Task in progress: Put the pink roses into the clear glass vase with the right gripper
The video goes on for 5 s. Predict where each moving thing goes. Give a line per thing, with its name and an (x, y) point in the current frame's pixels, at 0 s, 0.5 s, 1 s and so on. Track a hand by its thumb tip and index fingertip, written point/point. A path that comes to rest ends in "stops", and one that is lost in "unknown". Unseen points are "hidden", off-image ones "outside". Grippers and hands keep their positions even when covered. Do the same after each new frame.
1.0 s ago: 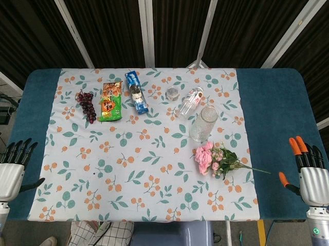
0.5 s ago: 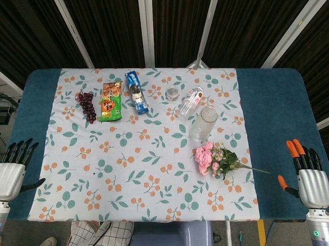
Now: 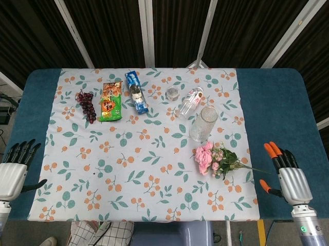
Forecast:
pink rose bouquet: (219, 160) (219, 160) (219, 159) (219, 159) (225, 146) (267, 98) (284, 63) (248, 58) (234, 62) (229, 69) (231, 79)
right robot hand: (261, 180)/(265, 144) (228, 177)/(226, 143) (222, 171)/(220, 143) (221, 168)/(220, 150) (228, 158)/(229, 140) (256, 111)/(271, 105) (264, 74)/(282, 71) (232, 69)/(249, 67) (220, 71)/(236, 69) (216, 76)/(231, 74) (218, 86)/(233, 84)

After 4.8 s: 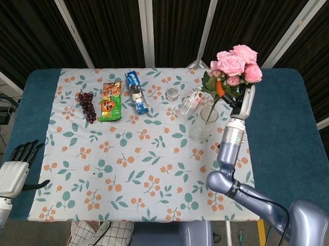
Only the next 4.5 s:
pink rose bouquet: (231, 74) (229, 87) (227, 96) (223, 99) (221, 102) (220, 109) (218, 116) stops
right robot hand: (218, 81)/(233, 79) (217, 93)/(232, 92) (216, 102)/(230, 99) (213, 105)/(226, 102) (211, 110)/(225, 105) (210, 120)/(225, 98) (208, 130)/(225, 92) (212, 136)/(228, 99) (240, 146)/(254, 112) (274, 173)/(280, 138)

